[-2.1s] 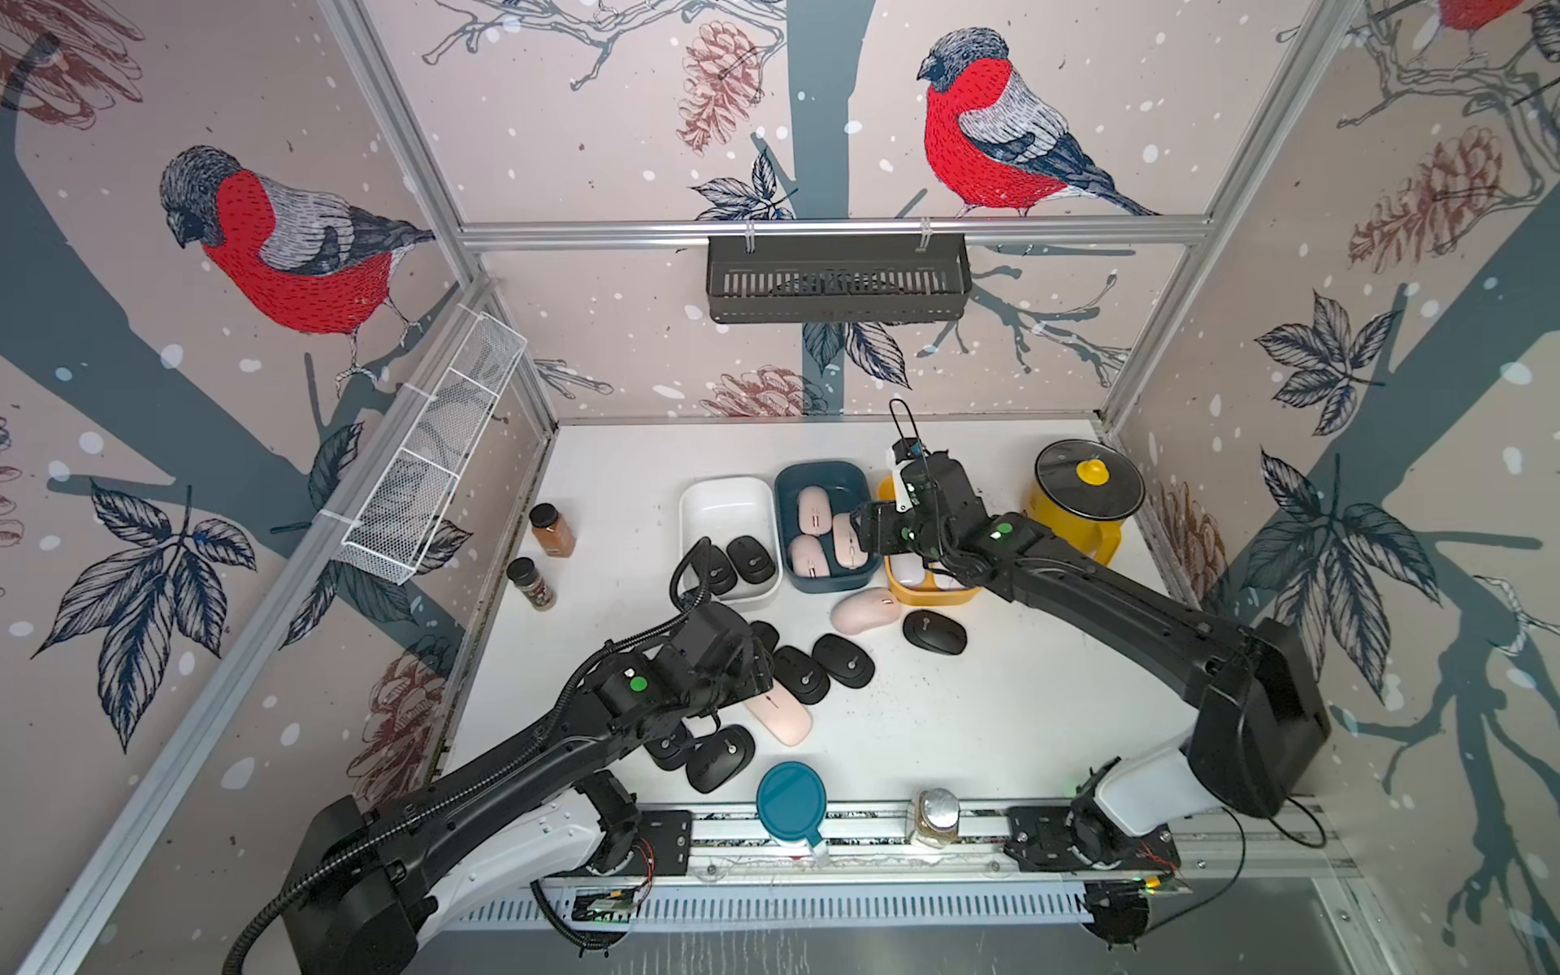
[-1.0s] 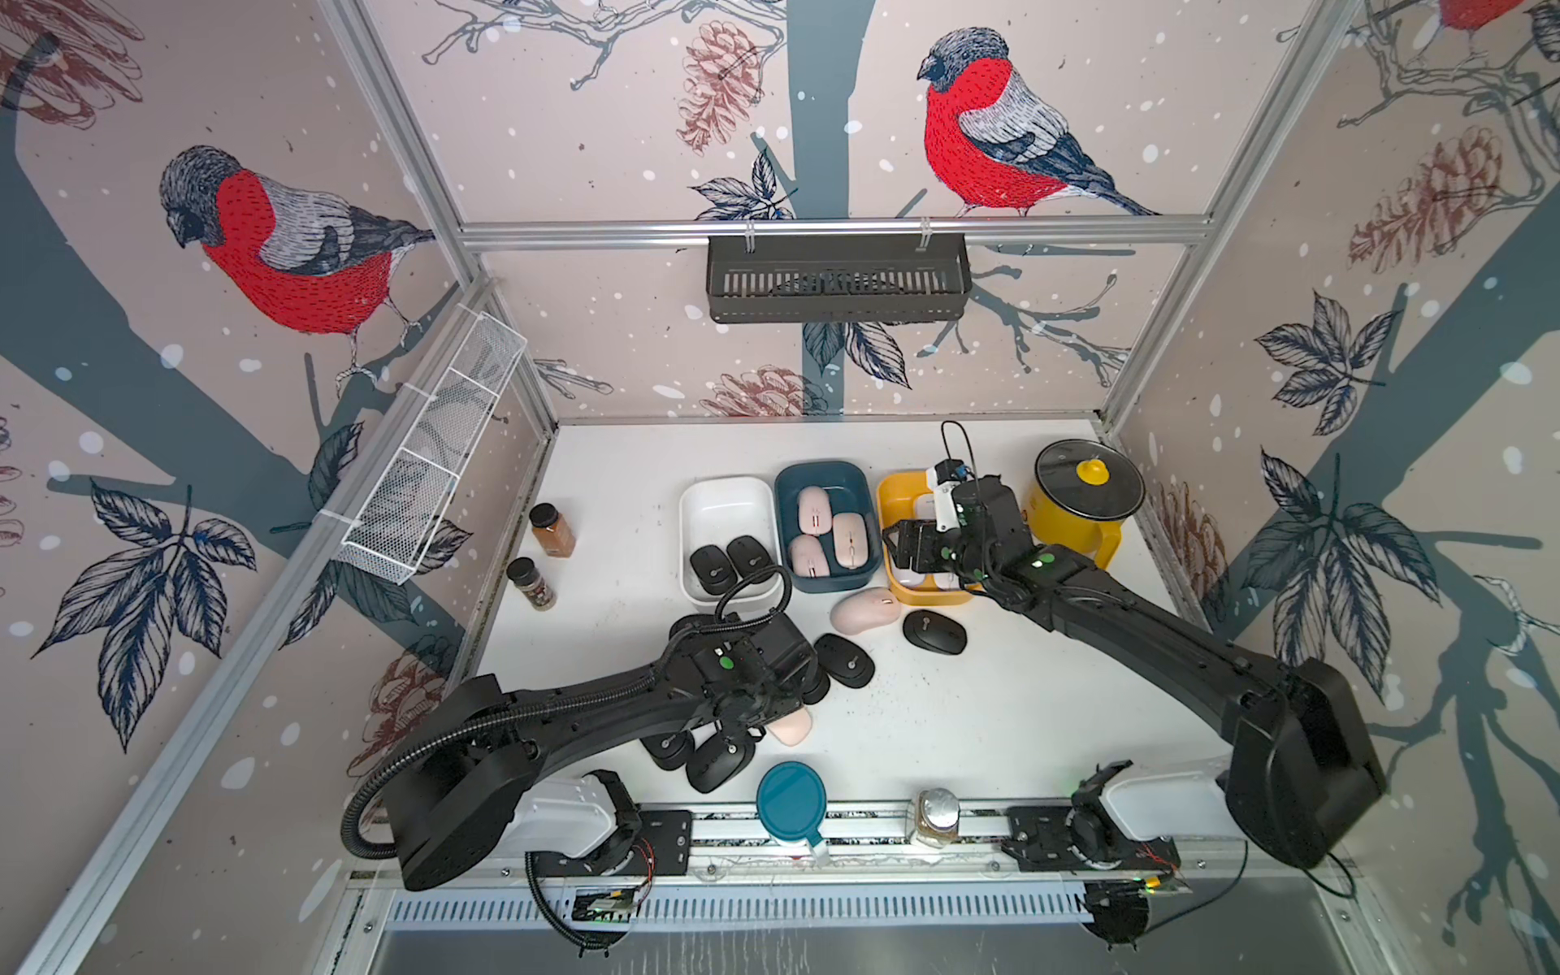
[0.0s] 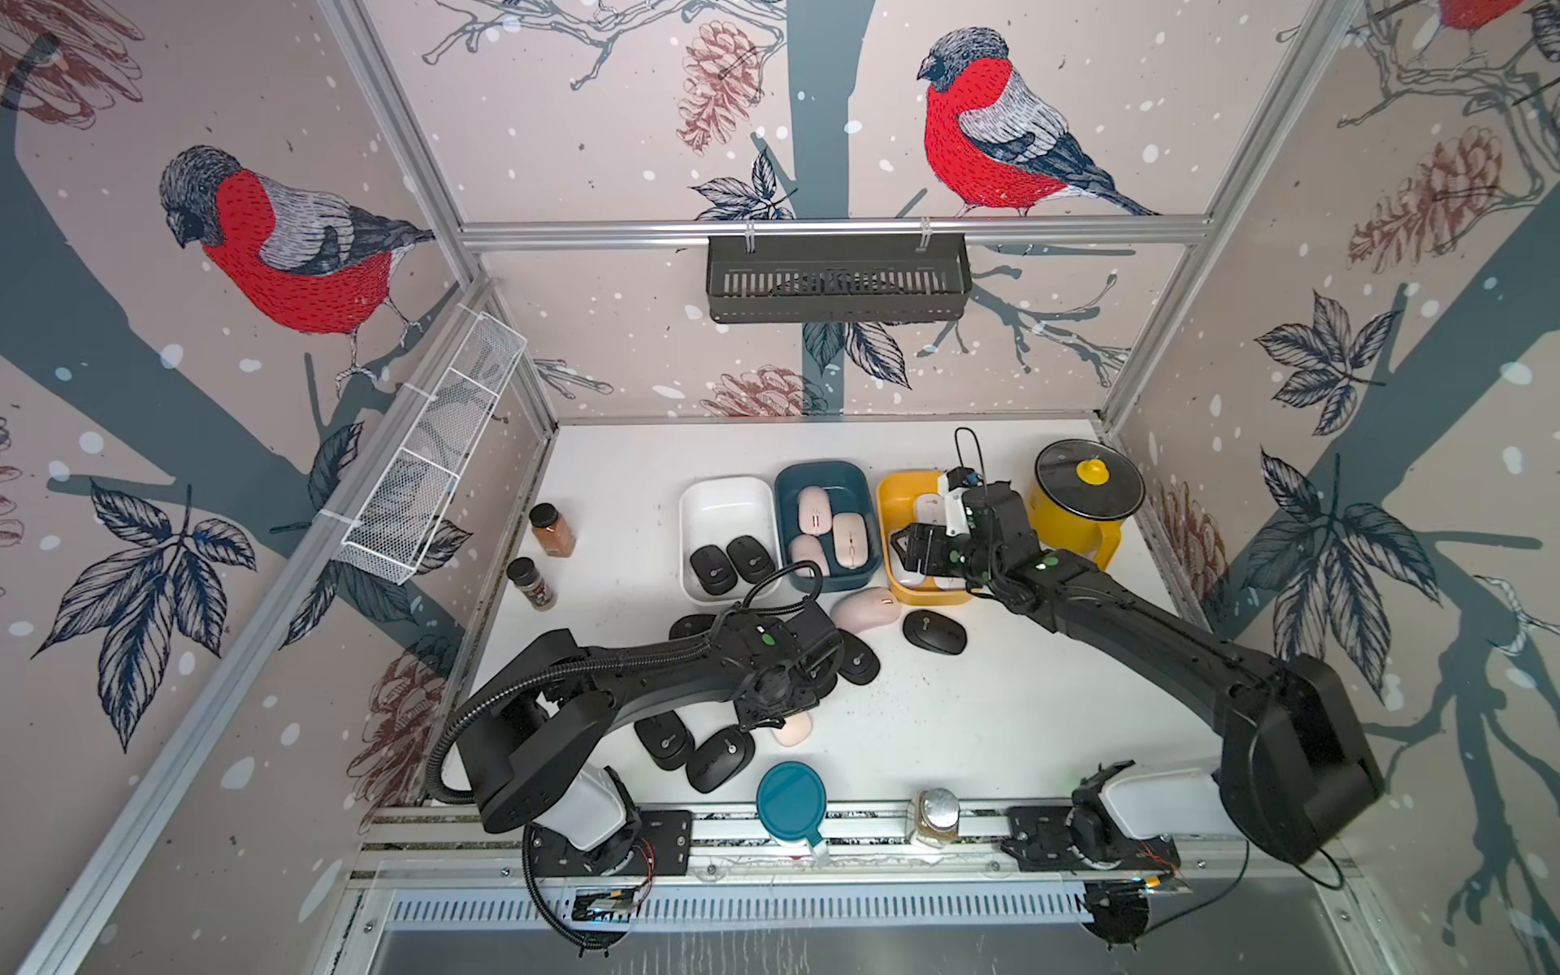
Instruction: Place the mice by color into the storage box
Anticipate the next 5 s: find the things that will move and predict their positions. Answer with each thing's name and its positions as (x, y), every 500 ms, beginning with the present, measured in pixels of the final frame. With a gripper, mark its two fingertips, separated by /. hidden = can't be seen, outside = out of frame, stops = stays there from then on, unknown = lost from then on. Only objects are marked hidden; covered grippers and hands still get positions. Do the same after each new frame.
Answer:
pink mouse: (780, 712) (778, 712) (780, 692) (780, 617) (799, 544) (825, 514) (828, 512) (832, 510) stops
robot's left gripper: (763, 712)/(803, 697) (763, 710)/(798, 699) (764, 685)/(799, 673) (751, 597)/(789, 588) (782, 512)/(818, 509) (817, 485)/(849, 484) (815, 485)/(846, 484) (831, 488)/(861, 486) (828, 499)/(860, 496) (829, 487)/(865, 481) (816, 463)/(855, 455)
robot's right gripper: (893, 537)/(931, 542) (895, 538)/(933, 544) (895, 538)/(933, 545) (899, 527)/(936, 532) (927, 524)/(967, 529) (948, 526)/(991, 533) (955, 530)/(998, 538) stops

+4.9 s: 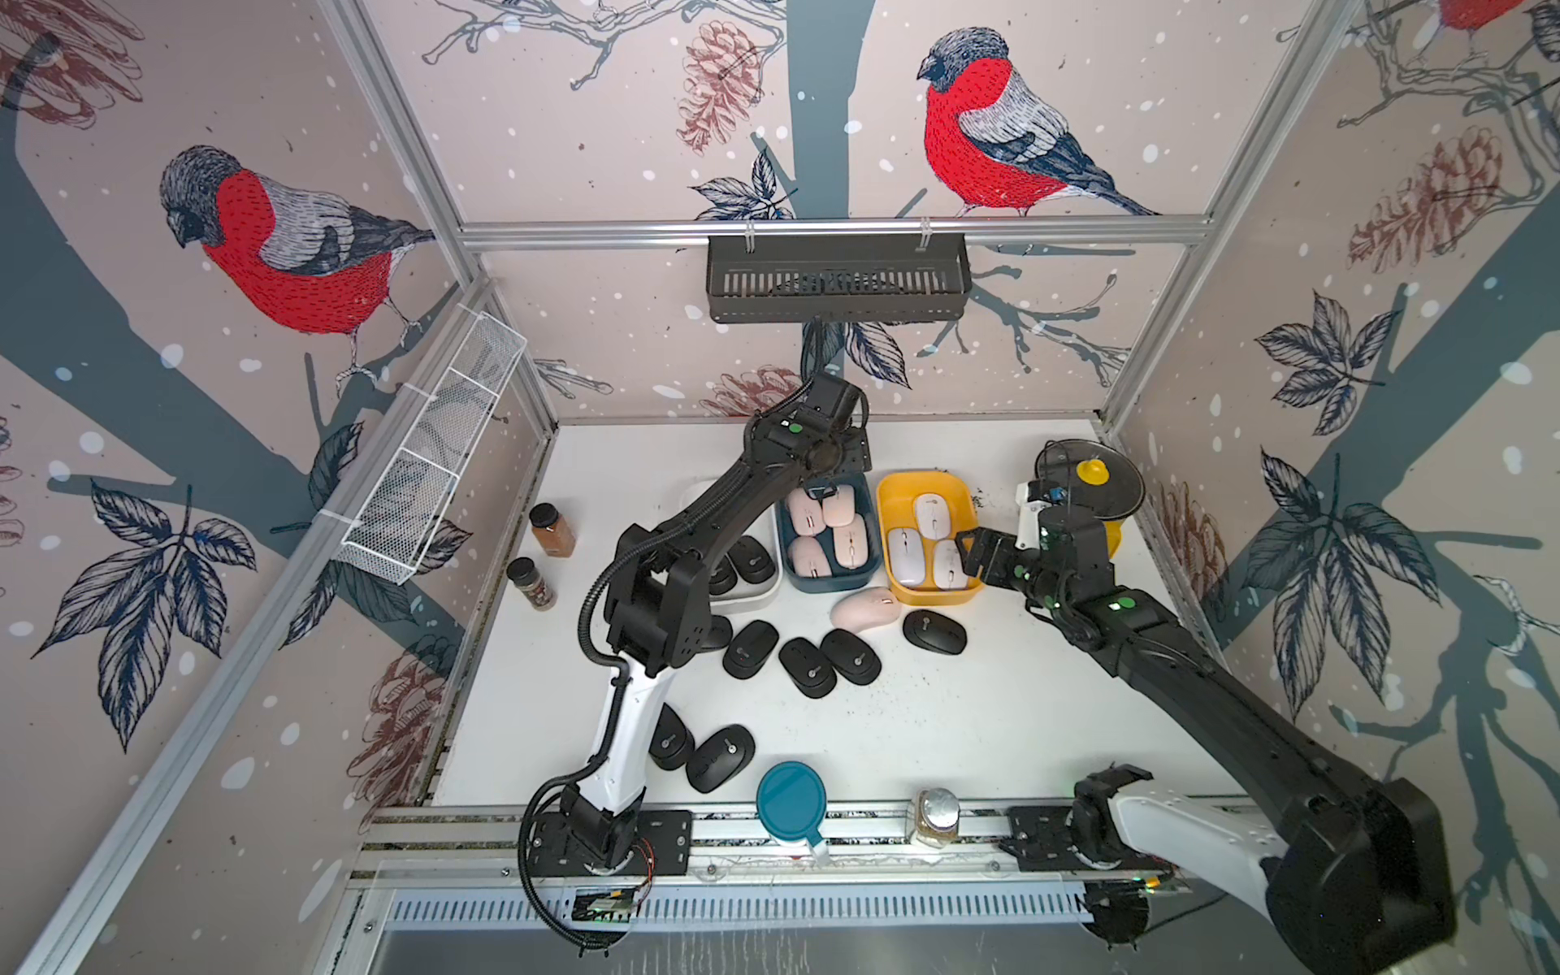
robot's left gripper: (825, 459)/(863, 452) (764, 507)/(807, 497) (730, 605)/(774, 593) (723, 675)/(769, 665) (720, 673)/(767, 666) (724, 638)/(768, 635) (736, 641)/(777, 642) (739, 651)/(779, 652) (739, 648)/(774, 650) (744, 639)/(779, 639) (745, 607)/(782, 605)
robot's right gripper: (959, 535)/(1001, 547) (937, 549)/(979, 558) (912, 545)/(954, 552) (890, 557)/(932, 562) stops

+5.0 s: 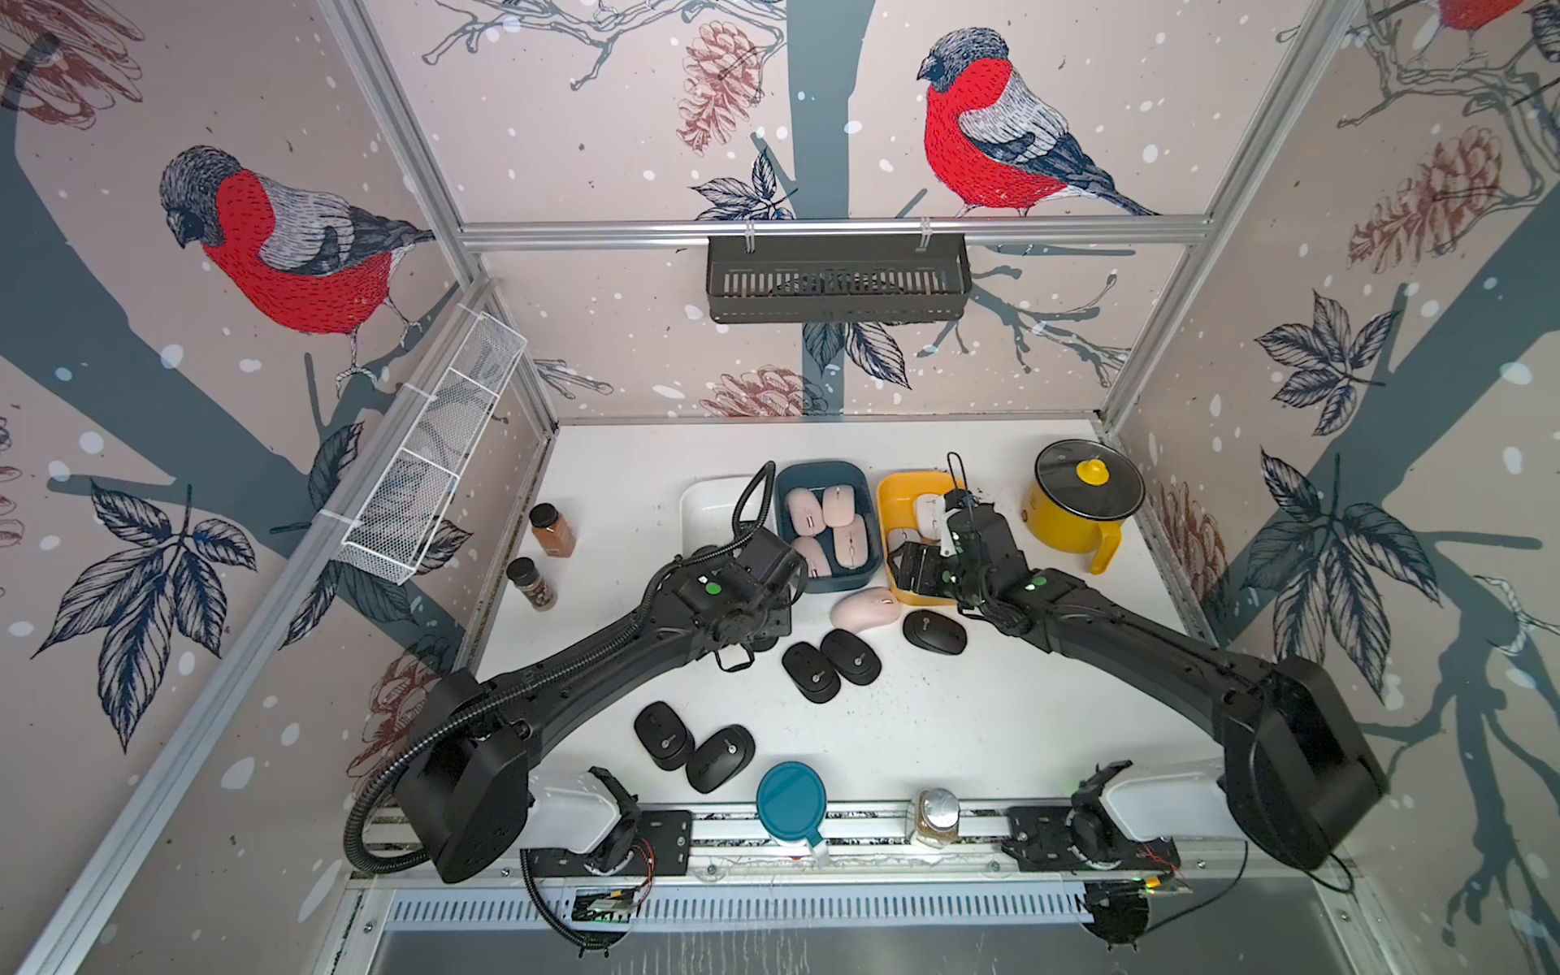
black mouse: (758, 622) hidden hidden hidden hidden (719, 522) stops
robot's left gripper: (745, 607)/(782, 605) (733, 546)/(770, 543) (717, 517)/(752, 512) (714, 527)/(747, 523) (711, 526)/(743, 522) (705, 520)/(736, 516) (705, 515)/(736, 511) (704, 498)/(745, 491) (693, 512)/(737, 502) (662, 569)/(710, 556) (664, 576)/(712, 563)
robot's right gripper: (890, 556)/(930, 564) (891, 549)/(931, 557) (902, 542)/(943, 551) (910, 541)/(951, 550) (909, 545)/(950, 555) (910, 550)/(950, 560) (907, 550)/(948, 560) (895, 551)/(936, 558) (827, 617)/(869, 599) (796, 659)/(834, 634) (789, 675)/(822, 651)

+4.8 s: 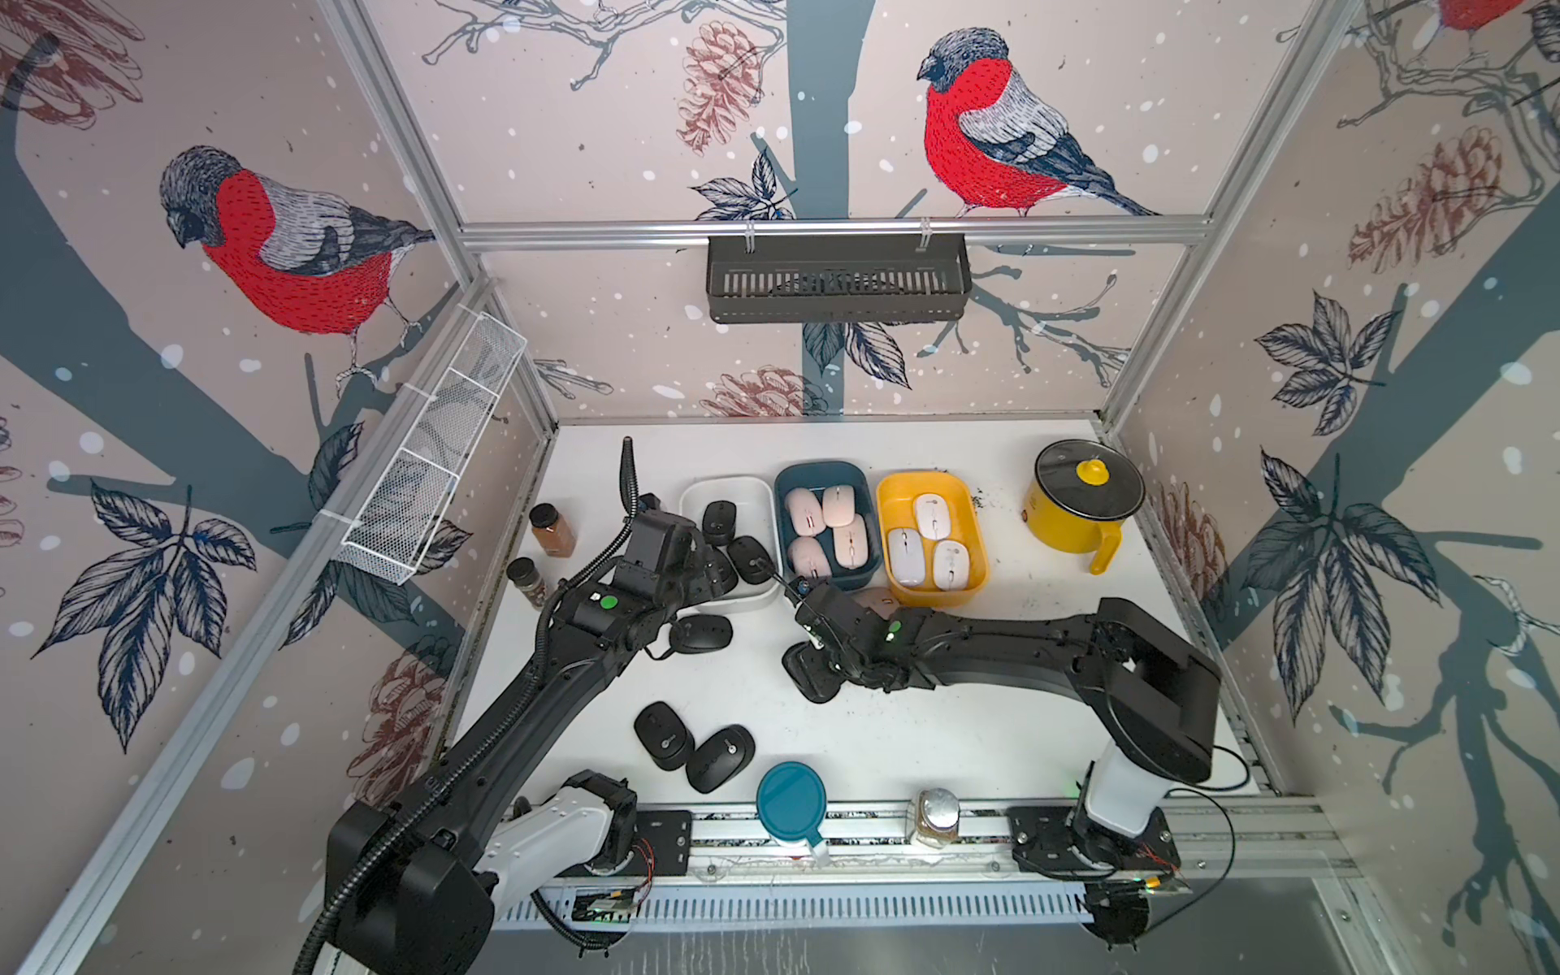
black mouse: (812, 673) (810, 675) (808, 677) (807, 660) (798, 607) (784, 548) (768, 533) (755, 523) stops
robot's left gripper: (663, 573)/(711, 560) (668, 577)/(715, 564) (669, 578)/(716, 565) (667, 573)/(714, 560) (654, 545)/(705, 532) (639, 523)/(691, 509) (629, 520)/(684, 507) (622, 529)/(676, 516) (623, 536)/(678, 523) stops
robot's right gripper: (791, 668)/(825, 644) (787, 683)/(820, 659) (786, 686)/(819, 664) (787, 668)/(817, 650) (786, 608)/(817, 597) (760, 544)/(791, 537) (744, 530)/(774, 524) (737, 528)/(767, 520) (729, 526)/(759, 518) (726, 519)/(758, 512) (721, 516)/(757, 508)

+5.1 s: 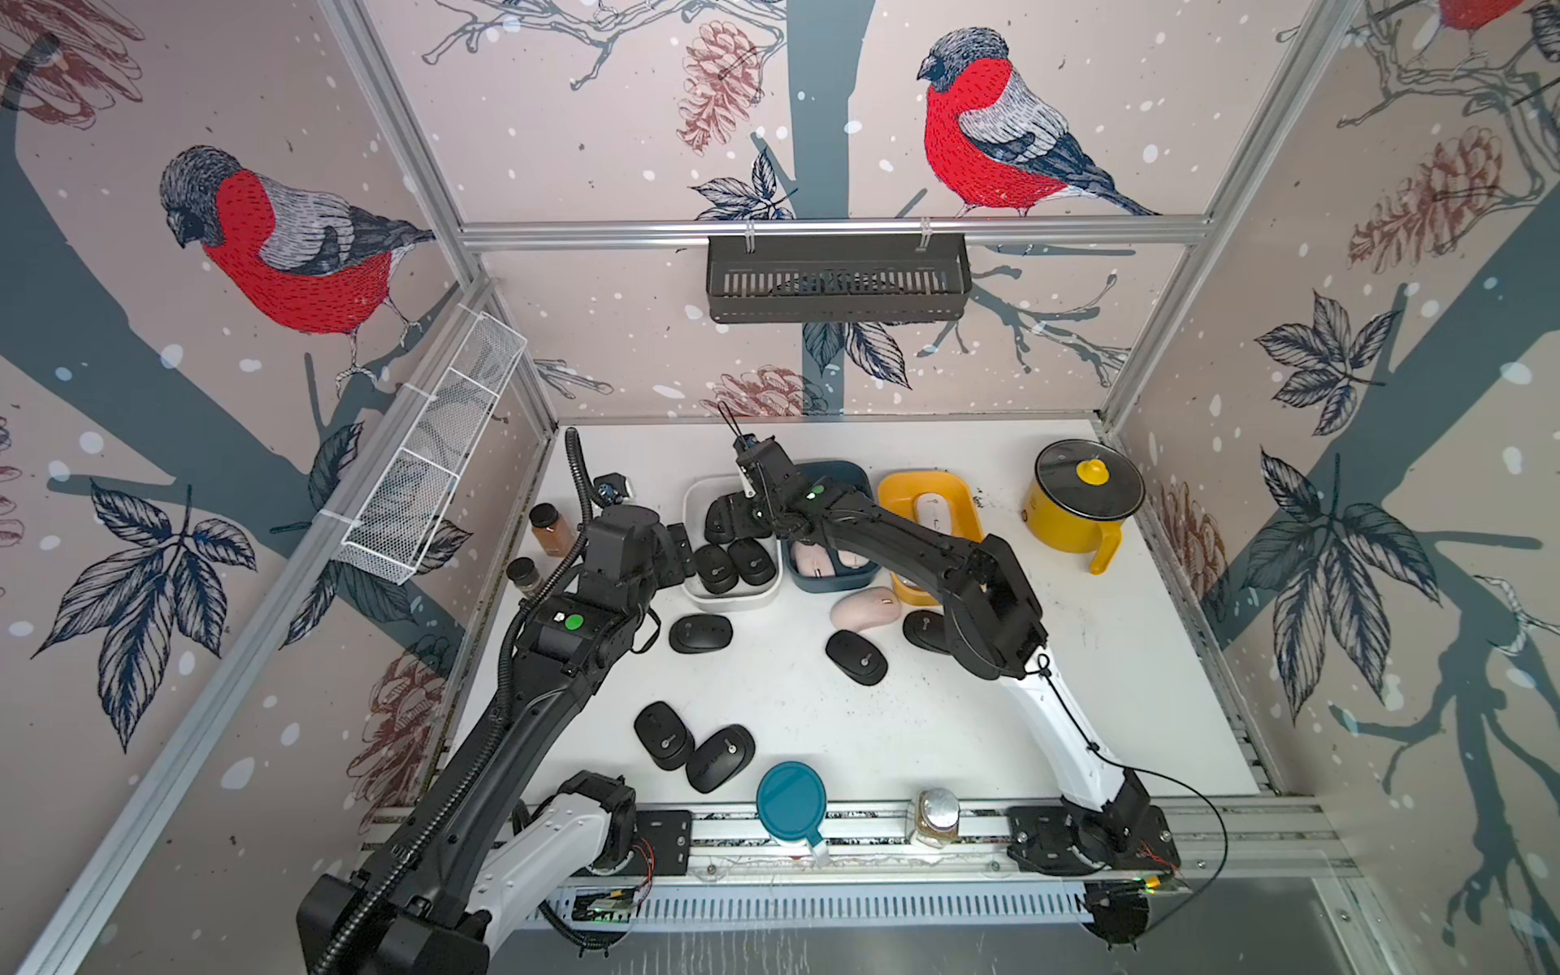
robot's left gripper: (625, 541)/(679, 528) (632, 550)/(684, 536) (681, 621)/(728, 609) (726, 739)/(774, 742) (707, 750)/(756, 747) (702, 754)/(755, 753) (696, 760)/(751, 763) (695, 746)/(747, 745) (698, 742)/(747, 742) (707, 744)/(745, 744) (714, 671)/(753, 664)
robot's right gripper: (717, 513)/(753, 504) (734, 517)/(772, 506) (795, 559)/(833, 548) (810, 575)/(848, 567) (805, 579)/(843, 572) (794, 585)/(831, 578) (785, 592)/(821, 586) (783, 592)/(819, 586) (782, 594)/(817, 588) (784, 593)/(819, 588) (796, 577)/(832, 574)

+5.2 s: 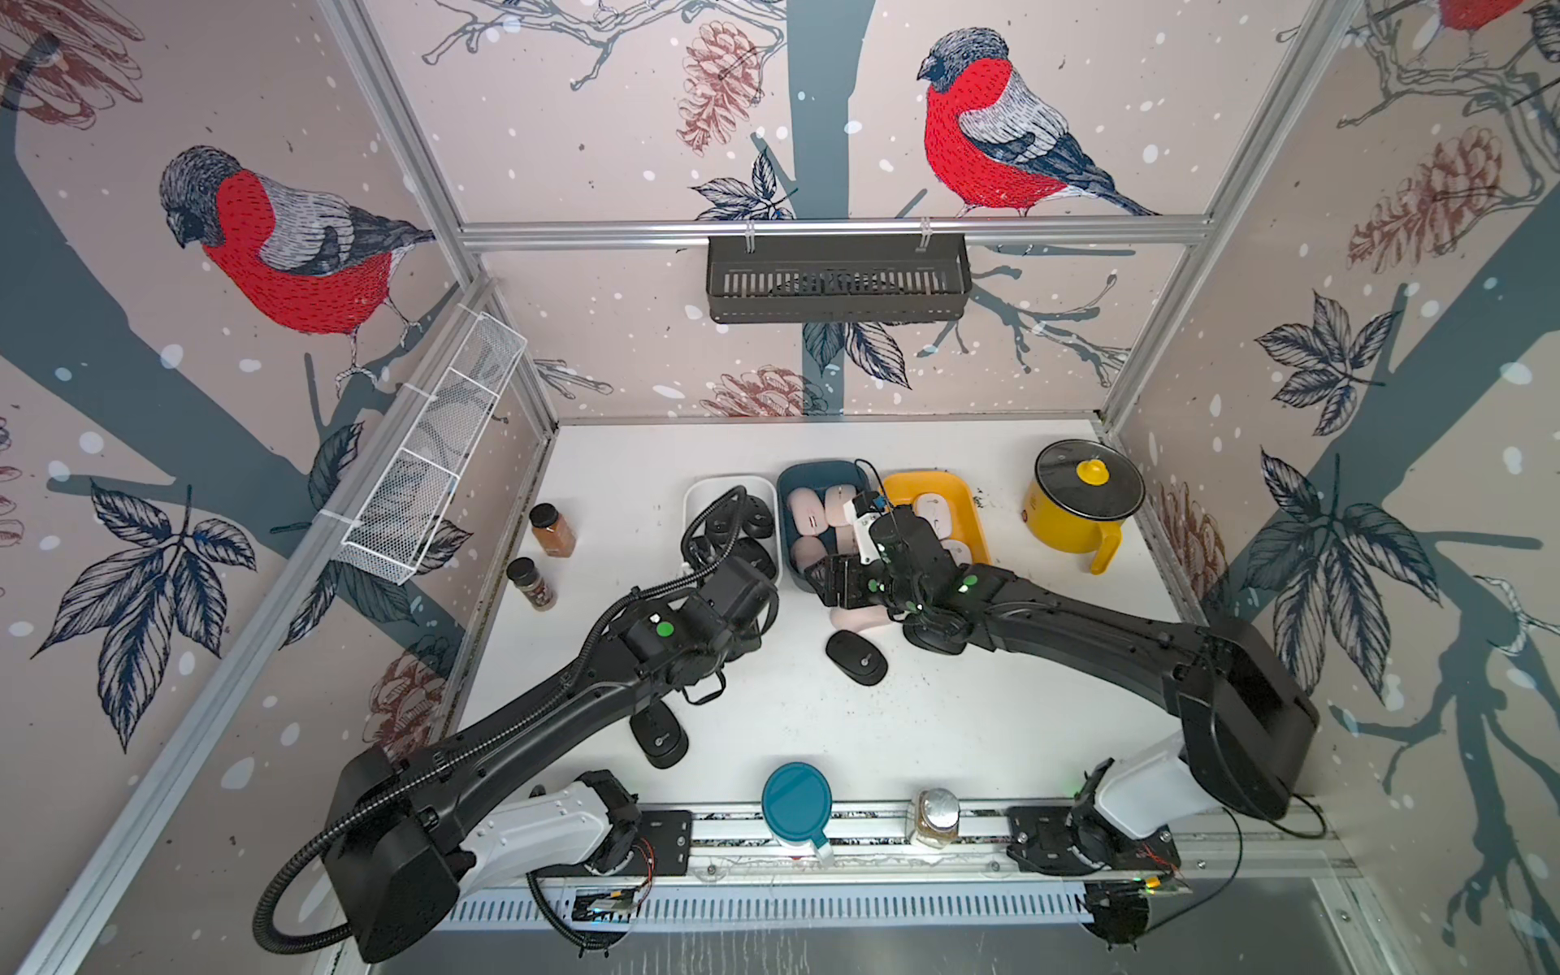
robot's left gripper: (709, 621)/(747, 612) (704, 519)/(740, 511) (718, 527)/(751, 521) (719, 536)/(753, 530) (718, 528)/(760, 520) (698, 556)/(743, 540) (663, 689)/(705, 653) (650, 731)/(690, 689) (637, 751)/(680, 709) (646, 748)/(689, 712) (650, 739)/(690, 711)
robot's right gripper: (806, 572)/(842, 569) (829, 560)/(865, 559) (842, 557)/(879, 558) (846, 562)/(883, 563) (852, 560)/(890, 561) (852, 592)/(892, 585) (834, 593)/(872, 586) (831, 595)/(868, 589) (826, 599)/(862, 596) stops

